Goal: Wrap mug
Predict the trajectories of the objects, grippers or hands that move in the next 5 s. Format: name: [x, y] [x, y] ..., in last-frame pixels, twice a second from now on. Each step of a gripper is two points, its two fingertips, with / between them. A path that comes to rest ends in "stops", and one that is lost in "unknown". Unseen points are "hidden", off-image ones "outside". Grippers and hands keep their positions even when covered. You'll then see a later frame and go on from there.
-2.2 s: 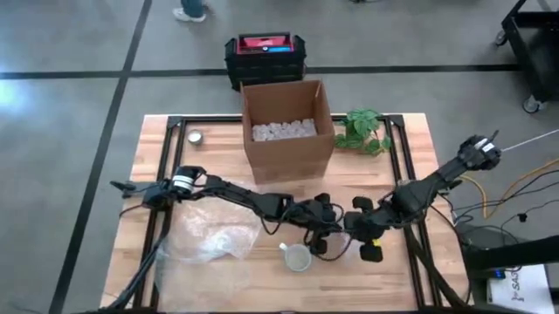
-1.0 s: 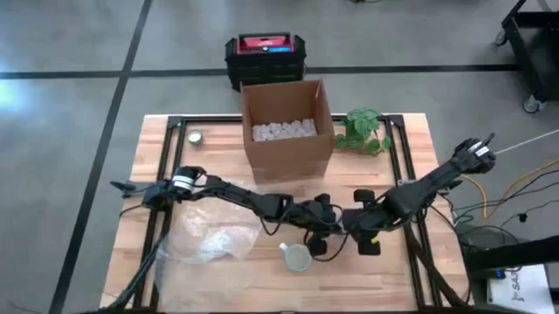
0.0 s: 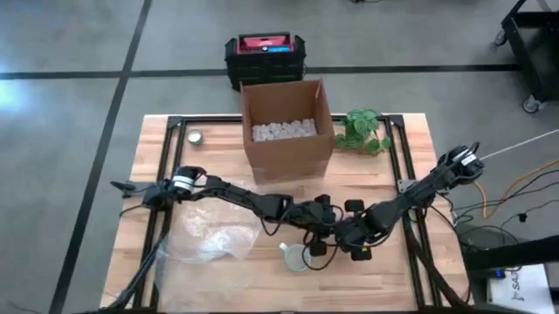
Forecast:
pink mug in bubble wrap: [346, 235] [346, 235] [346, 235] [347, 235] [350, 233] [349, 232] [330, 228] [312, 200] [295, 166] [278, 132] [278, 107]
left gripper: [341, 229]/[341, 232] [341, 229]/[341, 232] [341, 229]/[341, 232] [341, 229]/[341, 232] [341, 228]/[341, 231] [337, 223]/[337, 228] [304, 214]/[303, 220] [284, 205]/[283, 210] [269, 197]/[268, 201] [254, 188]/[254, 191] [251, 185]/[251, 188]
right gripper: [338, 232]/[341, 242] [339, 230]/[341, 241] [340, 228]/[342, 239] [344, 224]/[346, 235] [348, 229]/[350, 238] [344, 233]/[346, 241] [335, 230]/[337, 237] [318, 199]/[321, 207] [300, 162]/[303, 169] [282, 125]/[286, 132] [281, 102]/[285, 109]

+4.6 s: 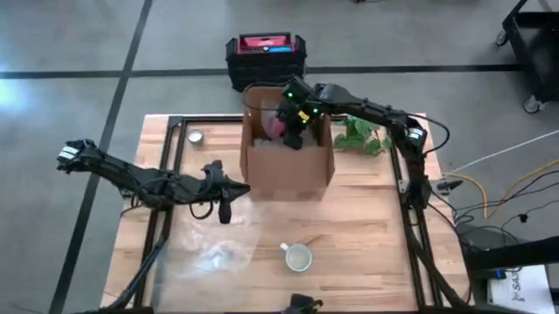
pink mug in bubble wrap: [274, 125] [279, 102] [291, 116] [291, 127] [290, 131] stops
white mug: [298, 257] [298, 257] [298, 257] [298, 257] [298, 257] [298, 257] [298, 257] [298, 257] [300, 252] [310, 246] [322, 244]
bubble wrap sheet: [208, 250] [208, 250] [208, 250] [208, 250] [208, 250] [208, 250] [208, 250] [208, 250] [208, 250] [214, 249] [231, 248]
left gripper: [251, 187]/[251, 189] [252, 185]/[252, 188] [255, 186]/[255, 188] [258, 188]/[258, 191] [258, 188]/[258, 191] [256, 195]/[256, 198] [246, 216]/[245, 221] [233, 235]/[226, 243] [226, 246]/[219, 252] [236, 242]/[232, 246] [263, 233]/[261, 237]
right gripper: [279, 118]/[282, 125] [282, 99]/[286, 106] [286, 111]/[291, 118] [287, 120]/[292, 127] [299, 120]/[300, 132] [311, 163]/[314, 178] [307, 227]/[312, 240] [297, 245]/[300, 253] [295, 244]/[297, 249] [304, 240]/[305, 245] [315, 239]/[316, 243]

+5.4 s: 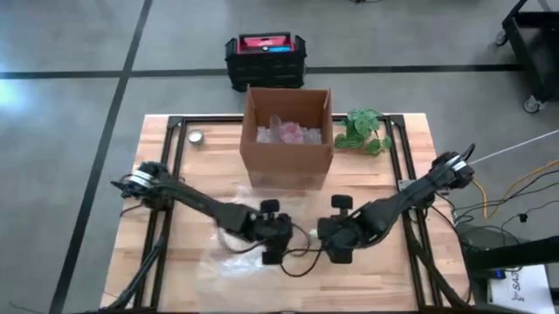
white mug: [326, 235] [302, 229] [300, 230] [299, 229] [295, 225] [297, 224] [306, 226] [302, 223] [290, 221] [295, 218] [308, 227]
left gripper: [281, 237]/[279, 241] [254, 268]/[251, 272] [235, 278]/[231, 281] [229, 275]/[225, 278] [228, 274]/[224, 278] [226, 276]/[222, 280] [222, 283]/[218, 287] [233, 283]/[228, 289] [243, 288]/[238, 292] [232, 293]/[228, 297] [224, 284]/[221, 288]
right gripper: [320, 231]/[321, 235] [297, 224]/[297, 229] [294, 225]/[295, 229] [293, 224]/[294, 229] [289, 221]/[290, 225] [290, 220]/[291, 224] [299, 222]/[299, 226] [295, 218]/[296, 222] [283, 217]/[284, 221] [288, 214]/[289, 218] [301, 222]/[302, 227]

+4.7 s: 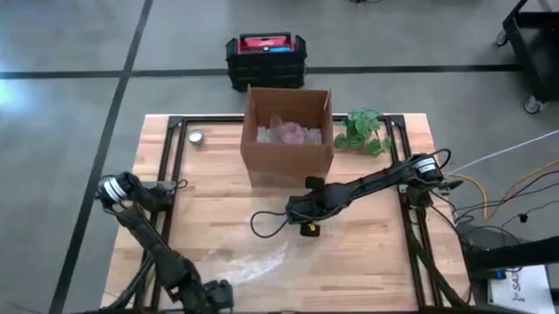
white mug: [298, 217] [315, 234] [313, 239] [302, 245] [288, 246] stops
bubble wrap sheet: [255, 248] [257, 248] [260, 246] [264, 245] stops
left gripper: [224, 295]/[220, 298] [224, 277]/[221, 281] [233, 261]/[229, 264] [241, 245]/[237, 249] [244, 238]/[239, 245] [244, 239]/[239, 246] [243, 241]/[238, 248] [243, 241]/[238, 248] [244, 241]/[240, 248] stops
right gripper: [291, 213]/[292, 217] [307, 229]/[308, 233] [306, 234]/[306, 238] [294, 238]/[295, 242] [279, 236]/[280, 241] [273, 234]/[274, 239] [277, 226]/[280, 235] [321, 226]/[325, 235] [356, 231]/[361, 240] [358, 238]/[364, 246] [350, 239]/[355, 247]

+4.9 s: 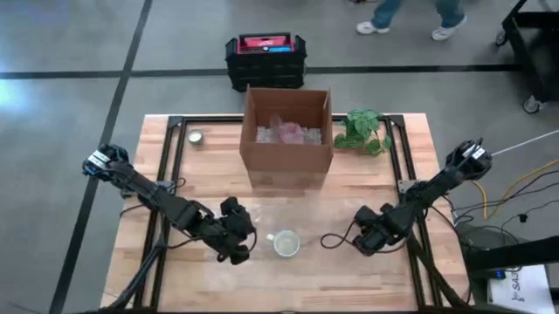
left gripper: [248, 240]/[244, 247] [248, 240]/[244, 247] [249, 240]/[244, 247] [249, 240]/[245, 247] [249, 240]/[245, 247] [249, 240]/[245, 247] [249, 240]/[245, 247] [250, 239]/[246, 246] [260, 239]/[256, 246] [274, 242]/[272, 247] [279, 242]/[277, 248]
right gripper: [355, 240]/[361, 248] [331, 235]/[335, 242] [308, 231]/[308, 236] [315, 234]/[317, 239] [331, 238]/[334, 244] [346, 242]/[351, 249] [319, 241]/[321, 246] [288, 242]/[288, 246] [276, 243]/[276, 247] [277, 243]/[277, 247] [285, 242]/[285, 247]

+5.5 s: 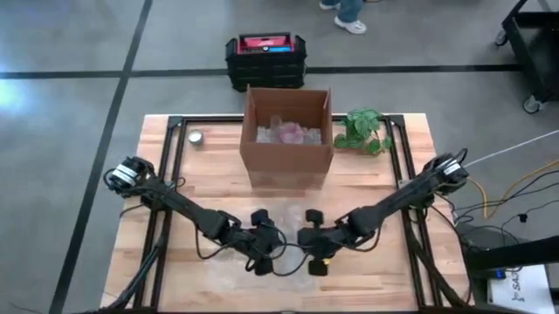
right gripper: [298, 240]/[299, 248] [293, 239]/[294, 246] [288, 239]/[289, 245] [286, 237]/[287, 243] [290, 235]/[291, 242] [288, 236]/[289, 242] [286, 237]/[286, 242] [286, 237]/[286, 242] [288, 234]/[289, 242] [280, 238]/[281, 245] [284, 235]/[285, 242]

